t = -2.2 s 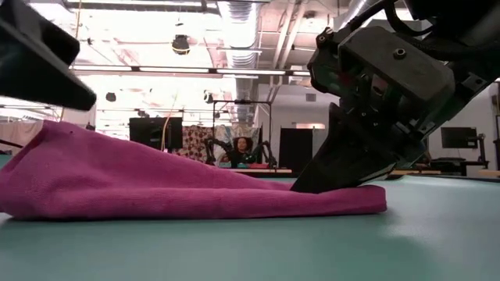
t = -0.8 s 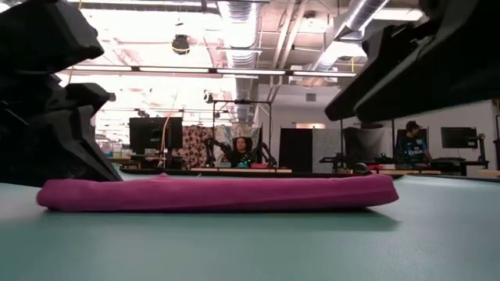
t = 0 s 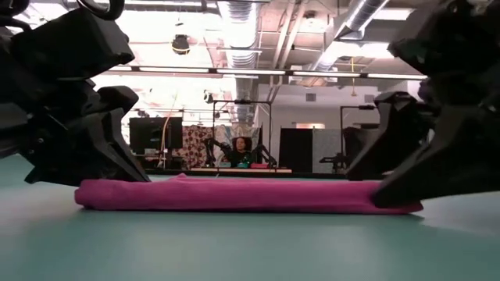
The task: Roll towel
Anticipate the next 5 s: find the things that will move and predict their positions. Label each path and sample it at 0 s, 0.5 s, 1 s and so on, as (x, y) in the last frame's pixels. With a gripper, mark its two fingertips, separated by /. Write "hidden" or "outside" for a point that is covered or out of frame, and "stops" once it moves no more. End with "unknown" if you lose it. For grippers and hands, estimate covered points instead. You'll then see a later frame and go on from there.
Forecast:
pink towel: (248, 195) (258, 195) (258, 195) (258, 195) (252, 194) (238, 194) (248, 194) (244, 184) (215, 182) (204, 179) (193, 183)
left gripper: (147, 187)/(153, 185) (158, 187)/(163, 185) (158, 187)/(163, 185) (158, 187)/(163, 185) (152, 187)/(159, 183) (167, 155)/(174, 148) (161, 188)/(168, 186) (144, 187)/(159, 184) (133, 186)/(155, 182) (126, 188)/(153, 183) (116, 193)/(146, 187)
right gripper: (373, 202)/(346, 176) (398, 162)/(354, 148) (370, 214)/(343, 187) (371, 211)/(355, 189) (359, 202)/(356, 194) (346, 201)/(348, 194) (372, 201)/(378, 190) (367, 173)/(373, 169) (341, 168)/(347, 164) (317, 167)/(323, 163) (307, 174)/(313, 169)

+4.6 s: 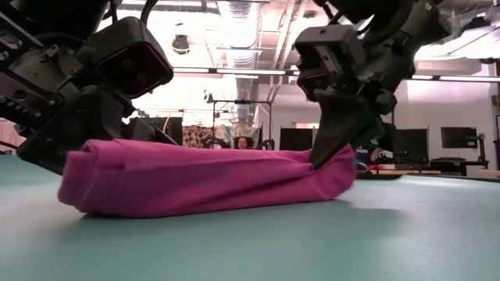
pink towel: (202, 179) (191, 184) (188, 180) (199, 181) (192, 179) (187, 170) (185, 159) (189, 162) (200, 175) (211, 186) (222, 185)
left gripper: (125, 188)/(152, 183) (113, 194)/(145, 187) (117, 189)/(144, 181) (211, 162)/(222, 156) (187, 180)/(205, 174) (172, 191)/(195, 185) (170, 192)/(194, 186) (176, 192)/(199, 186) (198, 191)/(219, 186) (214, 191)/(234, 185) (211, 192)/(233, 186)
right gripper: (312, 167)/(319, 163) (306, 176)/(312, 170) (305, 154)/(312, 151) (324, 158)/(330, 154) (320, 159)/(327, 155) (311, 159)/(317, 155) (301, 159)/(307, 155) (312, 160)/(318, 156) (337, 158)/(344, 154) (355, 157)/(362, 153) (348, 162)/(354, 158)

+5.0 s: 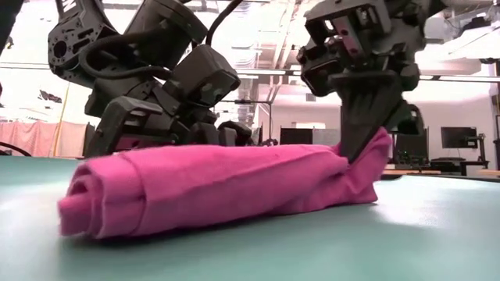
pink towel: (222, 185) (211, 172) (223, 188) (209, 184) (211, 178) (227, 174) (225, 172) (220, 175) (216, 181) (211, 186) (209, 186)
left gripper: (211, 192)/(233, 186) (195, 192)/(219, 186) (212, 191)/(234, 186) (212, 187)/(234, 182) (196, 158)/(214, 152) (178, 123)/(191, 116) outside (177, 149)/(188, 139) (177, 172)/(187, 164) (172, 187)/(183, 180) (178, 191)/(184, 184)
right gripper: (348, 162)/(354, 158) (337, 162)/(345, 158) (371, 151)/(376, 146) (361, 146)/(368, 144) (358, 163)/(366, 161) (368, 186)/(374, 182) (355, 188)/(361, 185) (344, 190)/(350, 186) (332, 189)/(338, 185) (314, 185)/(322, 182) (299, 173)/(314, 171)

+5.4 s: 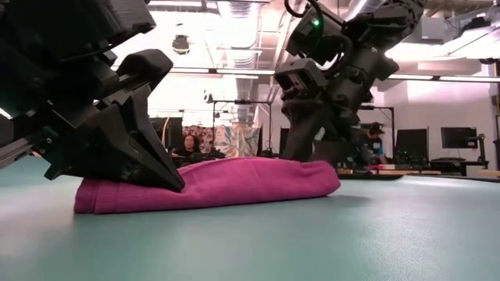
pink towel: (208, 185) (190, 181) (173, 177) (170, 177) (170, 177) (170, 177) (168, 178) (168, 181) (172, 186) (176, 186) (191, 188)
left gripper: (178, 192)/(184, 185) (165, 177)/(174, 172) (153, 162)/(164, 158) (154, 162)/(165, 158) (158, 166)/(169, 162) (158, 148)/(168, 144) (142, 84)/(149, 78) (134, 161)/(142, 154) (123, 181)/(130, 179) (126, 181)/(134, 178) (136, 180)/(144, 178)
right gripper: (285, 169)/(324, 169) (275, 151)/(297, 153) (265, 132)/(270, 137) (258, 145)/(258, 148) (252, 166)/(250, 165) (247, 183)/(242, 179) (244, 187)/(236, 182) (239, 179)/(232, 174) (223, 142)/(218, 135) (239, 162)/(234, 159) (272, 183)/(266, 180)

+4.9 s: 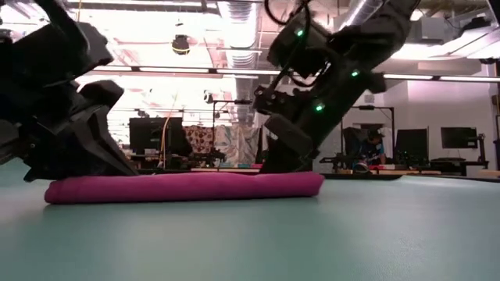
pink towel: (184, 187) (216, 191) (230, 195) (230, 195) (230, 196) (227, 194) (223, 191) (220, 188) (219, 184) (225, 185) (230, 176)
left gripper: (134, 180)/(141, 178) (145, 180)/(152, 176) (148, 180)/(155, 178) (144, 182)/(154, 179) (140, 184)/(153, 181) (137, 181)/(150, 177) (134, 174)/(146, 171) (132, 168)/(142, 164) (161, 166)/(170, 163) (159, 181)/(173, 177) (144, 182)/(161, 179)
right gripper: (262, 183)/(255, 180) (314, 184)/(308, 180) (318, 133)/(312, 128) (325, 171)/(315, 151) (333, 210)/(318, 174) (335, 221)/(323, 185) (334, 213)/(329, 188) (332, 205)/(336, 191) (329, 186)/(337, 178) (336, 189)/(344, 181) (342, 166)/(353, 162)

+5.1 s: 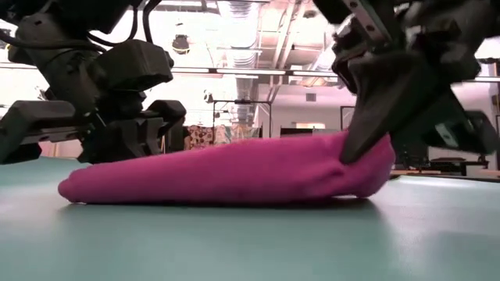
pink towel: (231, 173) (234, 174) (256, 185) (259, 184) (270, 187) (222, 184) (212, 185) (201, 186) (184, 180) (184, 157) (190, 162)
left gripper: (141, 182)/(158, 179) (129, 182)/(147, 178) (165, 155)/(175, 148) (180, 164)/(191, 157) (167, 189)/(183, 185) (122, 194)/(146, 188) (143, 178)/(163, 172) (164, 162)/(179, 157) (124, 192)/(150, 184) (91, 202)/(122, 194) (100, 202)/(130, 194)
right gripper: (344, 160)/(355, 157) (362, 158)/(372, 157) (387, 179)/(395, 173) (384, 175)/(393, 169) (400, 173)/(407, 166) (394, 164)/(400, 158) (383, 158)/(390, 154) (372, 152)/(379, 149) (351, 147)/(359, 145) (345, 138)/(353, 137) (335, 150)/(343, 147)

